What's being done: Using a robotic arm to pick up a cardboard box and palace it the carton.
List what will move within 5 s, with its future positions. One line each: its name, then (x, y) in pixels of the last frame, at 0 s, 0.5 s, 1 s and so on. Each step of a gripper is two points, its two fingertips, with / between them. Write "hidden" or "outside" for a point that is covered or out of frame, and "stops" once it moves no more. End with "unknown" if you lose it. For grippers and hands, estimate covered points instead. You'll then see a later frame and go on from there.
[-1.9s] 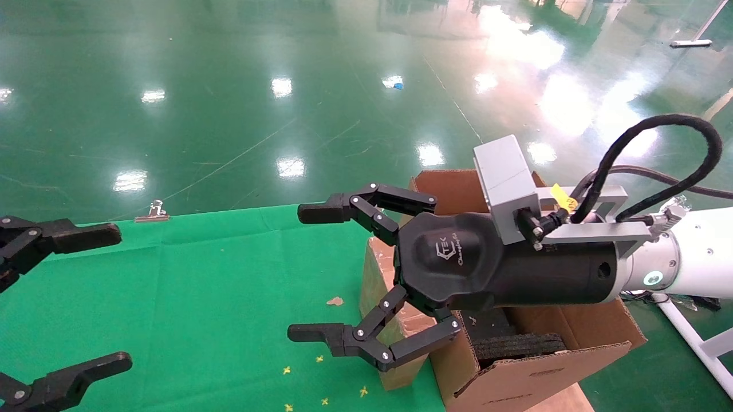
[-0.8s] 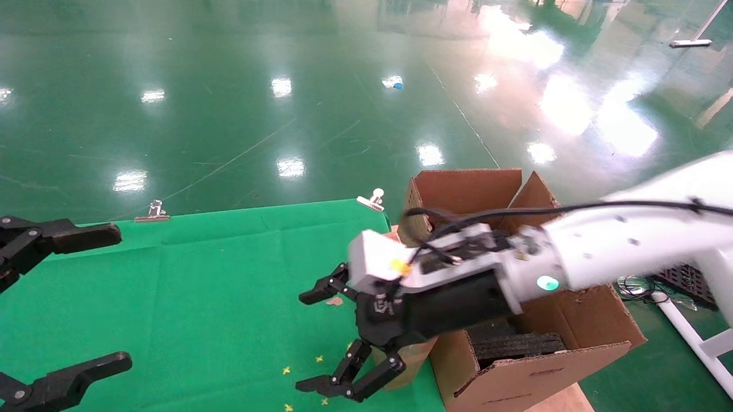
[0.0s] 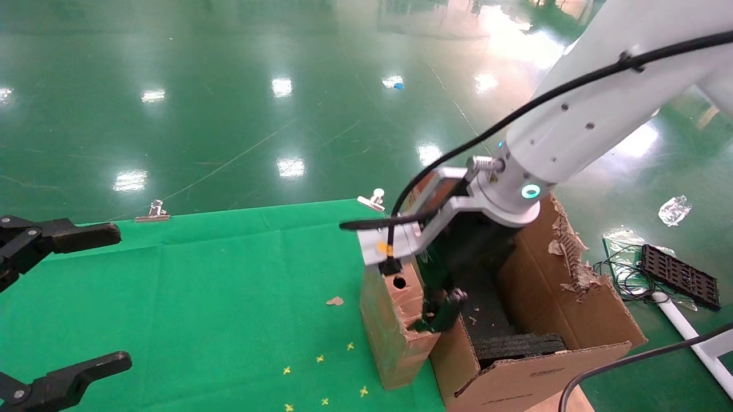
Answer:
small brown cardboard box: (397, 310) (397, 310) (397, 310) (399, 310) (404, 309) (391, 275) (463, 164) (553, 177) (561, 246) (552, 272) (541, 285)
robot's left gripper: outside/(26, 289) outside/(26, 289) outside/(26, 289) outside/(26, 289) outside/(31, 292) (52, 386)/(47, 304) (63, 354)/(61, 326) (64, 343)/(63, 336) (63, 350)/(62, 329) (56, 378)/(52, 309) (39, 408)/(34, 294)
robot's right gripper: (403, 330)/(387, 276) (400, 311)/(402, 261) (385, 303)/(413, 273) (388, 317)/(417, 288) (395, 321)/(420, 296) (390, 285)/(403, 273) (452, 135)/(460, 132) (555, 184)/(563, 183) (566, 241)/(574, 240) (557, 270)/(565, 269) (544, 286)/(551, 285)

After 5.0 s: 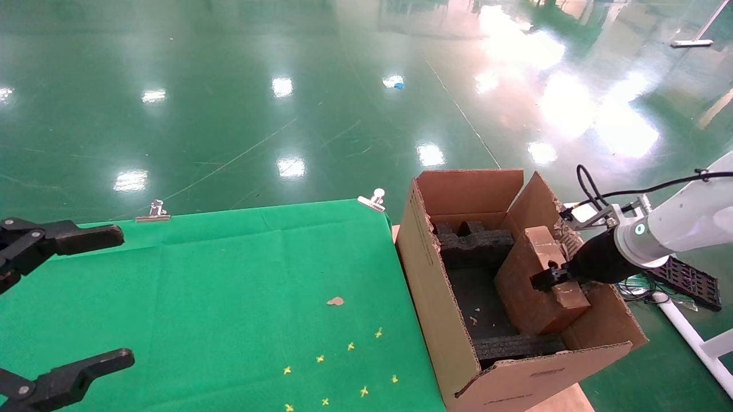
small brown cardboard box: (541, 285) (541, 285) (530, 304) (506, 328) stops
robot's left gripper: (39, 408)/(34, 294) outside/(26, 290) stops
robot's right gripper: (544, 286)/(551, 285) (543, 287)/(552, 286) (540, 282)/(558, 280) (528, 218)/(557, 212) (525, 136)/(561, 123) (441, 162)/(468, 144) (366, 204)/(387, 176) (321, 246)/(336, 200) (305, 310)/(311, 229) (306, 346)/(308, 247) (306, 337)/(309, 242)

